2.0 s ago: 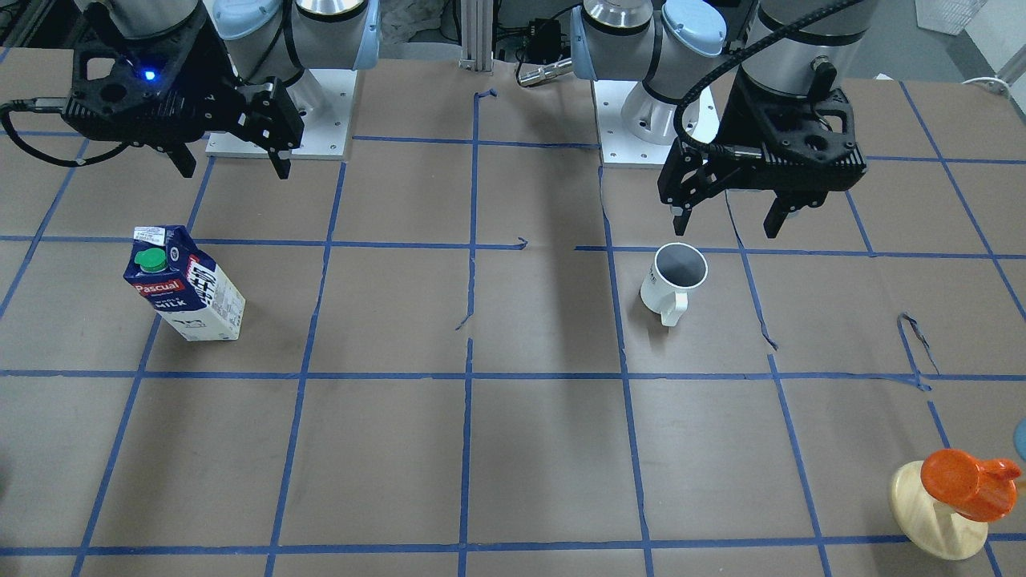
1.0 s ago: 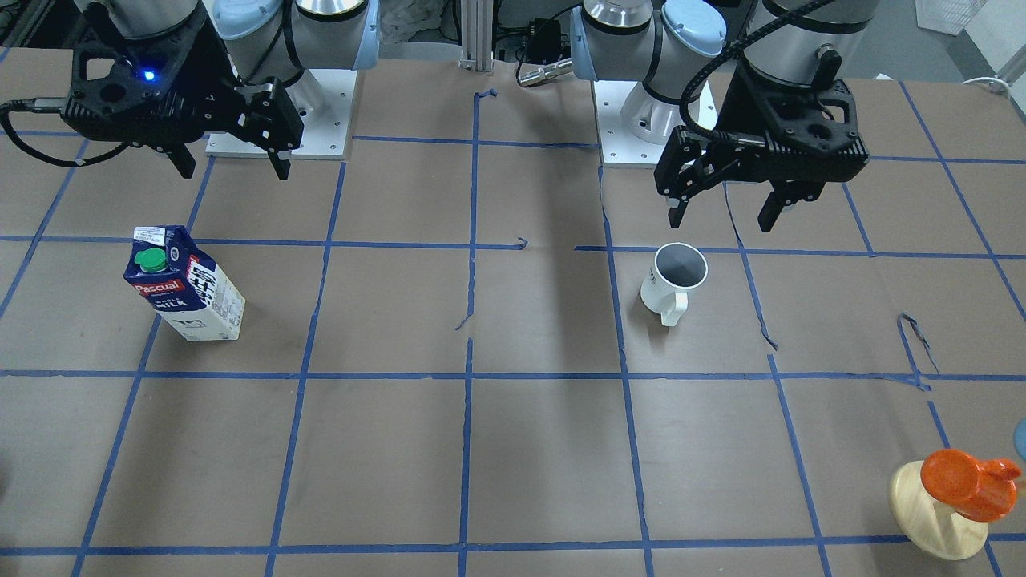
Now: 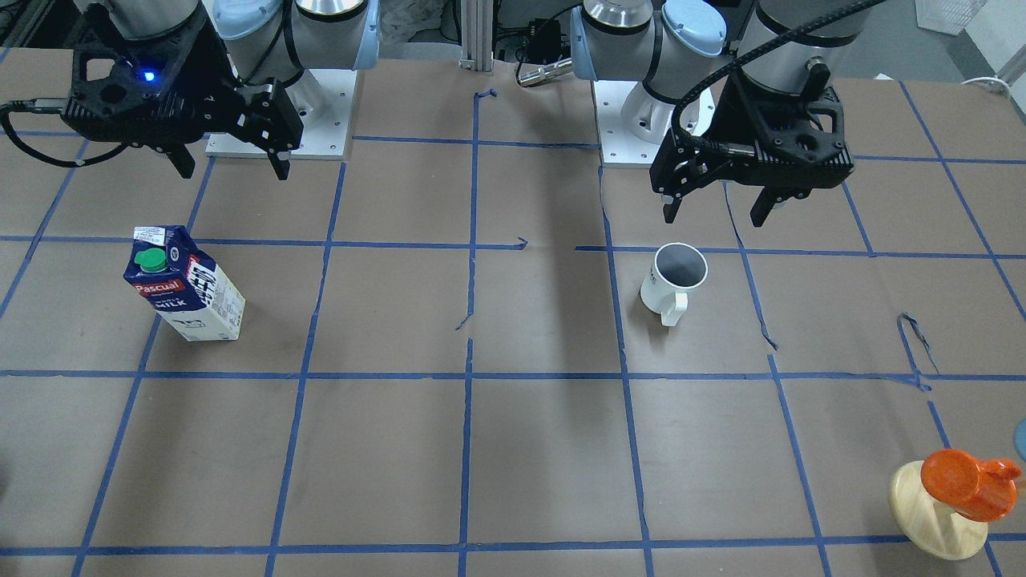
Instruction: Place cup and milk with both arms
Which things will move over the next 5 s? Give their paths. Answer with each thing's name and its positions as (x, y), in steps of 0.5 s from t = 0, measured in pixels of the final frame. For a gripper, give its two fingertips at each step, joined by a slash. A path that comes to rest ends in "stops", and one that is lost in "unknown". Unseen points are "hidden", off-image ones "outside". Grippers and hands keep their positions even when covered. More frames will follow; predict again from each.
white mug: (673, 282) (673, 282) (673, 282) (673, 282) (673, 282) (673, 282) (668, 282) (639, 280) (609, 278) (546, 271) (483, 265)
robot's left gripper: (751, 221)/(671, 218) (750, 223)/(670, 221) (750, 224)/(672, 222) (769, 246)/(704, 244) (746, 263)/(690, 260) (728, 267)/(676, 264) (712, 270)/(674, 269) (696, 272)/(694, 272) (649, 270)/(647, 270) (543, 253)/(541, 253) (508, 254)/(506, 254)

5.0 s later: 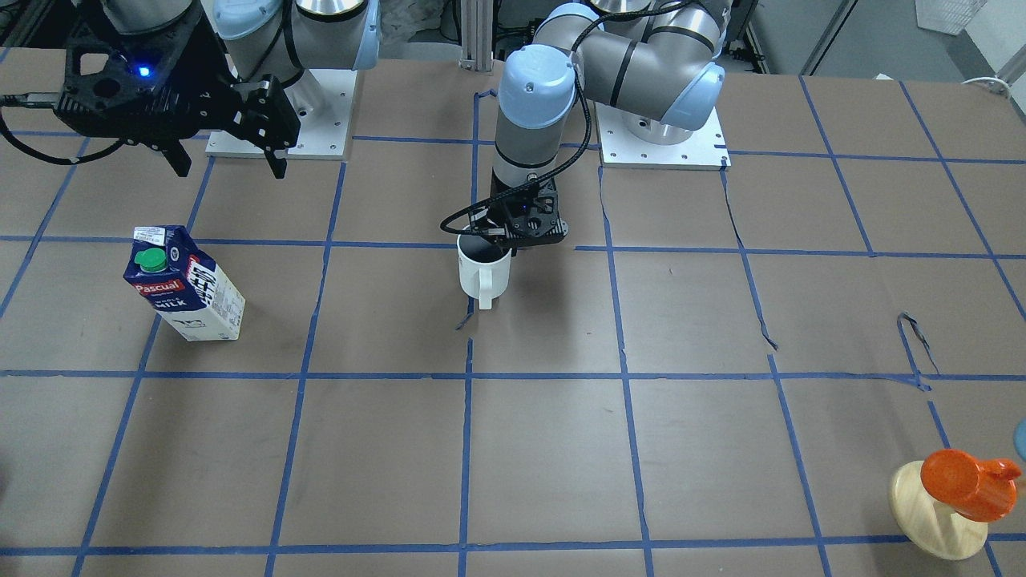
blue and white milk carton: (184, 285) (184, 285) (184, 285) (184, 285) (184, 285) (184, 285) (188, 286) (210, 287) (242, 286) (339, 267) (399, 256)
robot's left gripper: (511, 253)/(508, 253) (498, 264)/(495, 265) (519, 267)/(484, 266) (610, 270)/(548, 264) (735, 233)/(660, 224) (763, 229)/(682, 219) stops
robot's right gripper: (277, 171)/(190, 169) (275, 171)/(188, 169) (268, 181)/(182, 179) (222, 231)/(144, 229) (176, 256)/(105, 255) (200, 257)/(139, 256) (192, 263)/(151, 263) (181, 264)/(158, 263) (249, 261)/(226, 262) (367, 241)/(345, 240) (412, 228)/(390, 227)

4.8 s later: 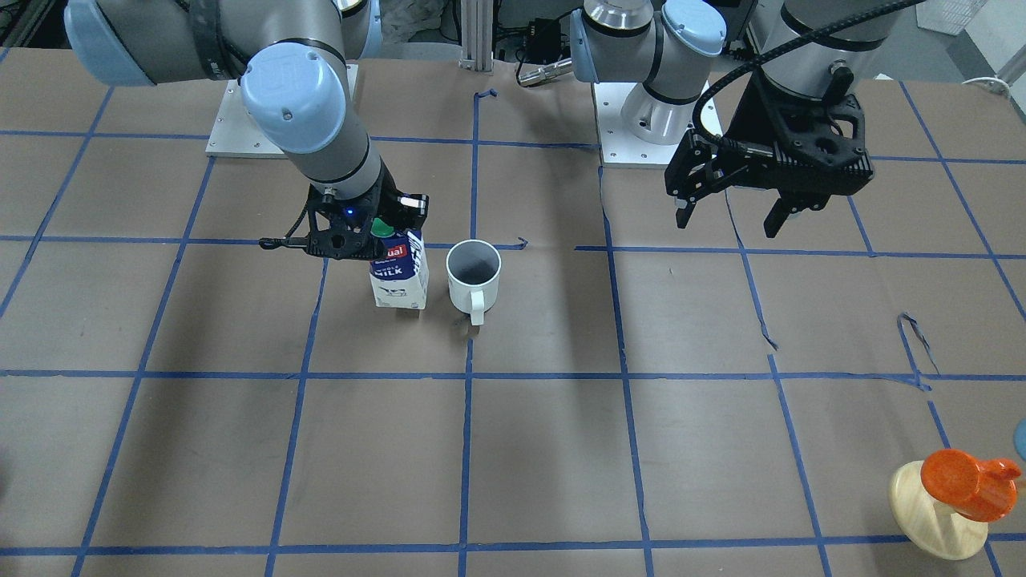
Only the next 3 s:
robot's right gripper: (400, 231)/(379, 229) (418, 231)/(397, 230) (421, 234)/(390, 232) (427, 231)/(368, 229) (387, 188)/(308, 184) (329, 169)/(240, 169) (265, 177)/(171, 174)

